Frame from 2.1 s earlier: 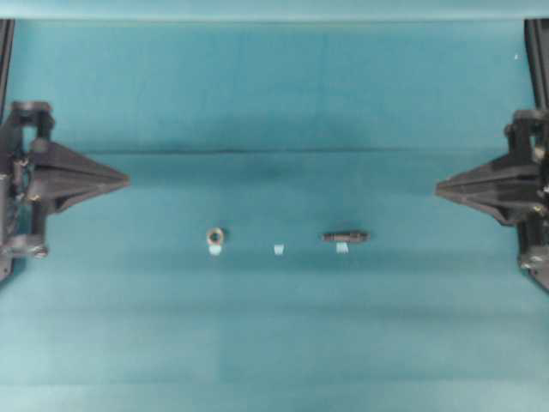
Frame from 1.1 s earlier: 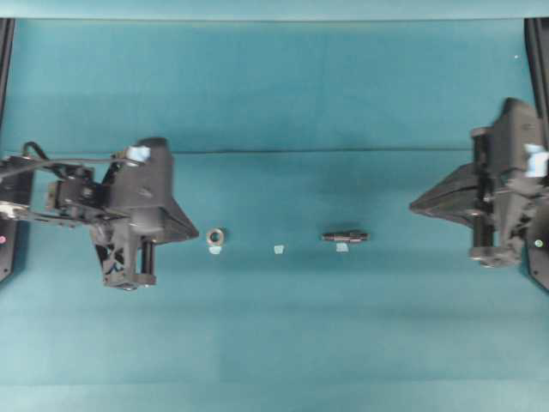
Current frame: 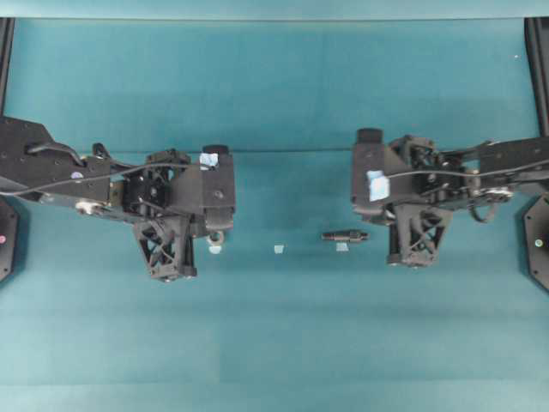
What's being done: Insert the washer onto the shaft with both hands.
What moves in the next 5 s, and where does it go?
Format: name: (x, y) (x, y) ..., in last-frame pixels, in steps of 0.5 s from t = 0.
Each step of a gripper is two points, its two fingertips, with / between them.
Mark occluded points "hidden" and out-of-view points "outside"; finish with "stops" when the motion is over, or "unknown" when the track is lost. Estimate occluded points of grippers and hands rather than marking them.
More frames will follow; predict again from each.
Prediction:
robot's left gripper: (215, 229)/(215, 230) (216, 231)/(216, 232) (217, 215)/(219, 257) (216, 212)/(219, 263) (221, 216)/(223, 266) (220, 216)/(223, 265) (221, 213)/(222, 263) (220, 210)/(221, 259) stops
robot's right gripper: (365, 216)/(365, 216) (359, 221)/(359, 221) (359, 242)/(359, 203) (355, 253)/(354, 196) (352, 256)/(352, 200) (351, 258)/(350, 203) (353, 260)/(352, 206) stops

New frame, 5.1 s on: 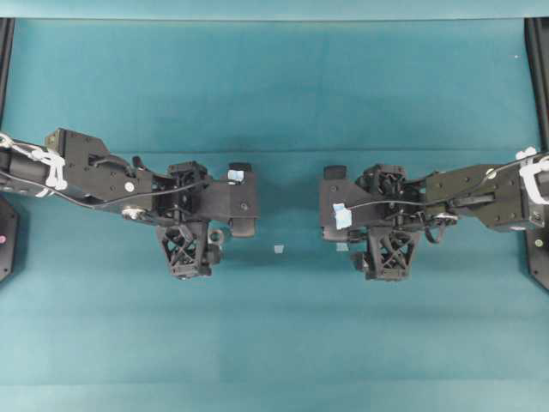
silver metal washer: (215, 236) (215, 233) (215, 233) (215, 233) (215, 229) (220, 228) (236, 235) (245, 237) (252, 241) (276, 253) (285, 256)
dark metal shaft: (346, 236) (346, 236) (346, 235) (346, 235) (344, 228) (341, 232) (341, 238) (339, 246) (333, 255) (333, 269) (331, 273)
robot's left gripper: (219, 208)/(221, 255) (219, 222)/(219, 241) (219, 226)/(220, 245) (219, 226)/(219, 245) (219, 225)/(219, 244) (226, 218)/(227, 237) (240, 225)/(240, 246) (247, 226)/(247, 247) (253, 229)/(253, 251) (280, 240)/(279, 262) (288, 245)/(287, 266)
robot's right gripper: (353, 260)/(352, 211) (353, 238)/(353, 229) (354, 234)/(354, 229) (354, 234)/(354, 229) (352, 231)/(352, 227) (347, 231)/(347, 226) (348, 241)/(348, 236) (347, 247)/(347, 242) (340, 258)/(340, 253) (339, 271)/(339, 266) (339, 277)/(339, 272)

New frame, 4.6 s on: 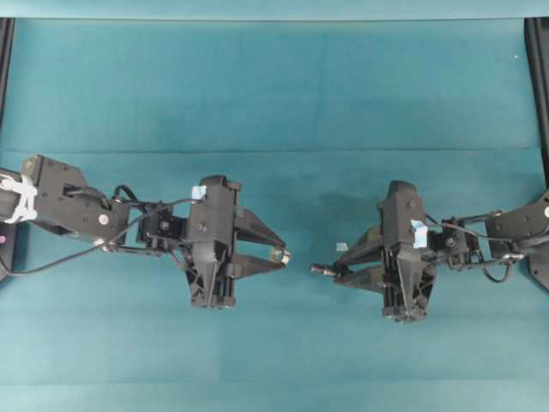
silver metal washer: (280, 255) (286, 256) (287, 260) (288, 261) (290, 262) (294, 262) (299, 263) (300, 263) (305, 264) stops
dark metal shaft: (333, 271) (331, 274) (329, 274) (323, 271) (317, 268) (314, 266) (311, 265) (310, 264) (307, 264) stops
robot's left gripper: (283, 244)/(282, 265) (289, 245)/(288, 267) (290, 250)/(290, 271) (290, 251)/(290, 272) (292, 251)/(291, 273) (297, 252)/(296, 273) (301, 252)/(300, 273) (302, 253)/(301, 274) (306, 255)/(306, 276) stops
robot's right gripper: (339, 274)/(339, 269) (338, 277)/(338, 272) (335, 277)/(335, 272) (329, 274)/(329, 269) (324, 271)/(324, 266) (323, 270)/(323, 265) (319, 270)/(319, 265) (316, 269)/(316, 264) (315, 267)/(315, 262) stops

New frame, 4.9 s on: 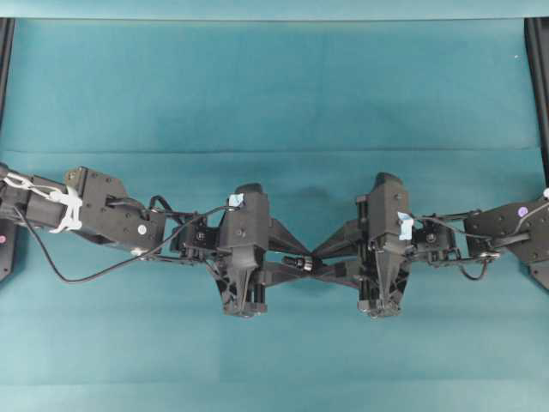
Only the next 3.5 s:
robot's left gripper: (308, 255)/(308, 276) (307, 242)/(306, 292) (297, 241)/(296, 291) (267, 234)/(263, 286) (257, 232)/(253, 284) (252, 225)/(249, 278) (252, 220)/(249, 273) (251, 221)/(249, 273)

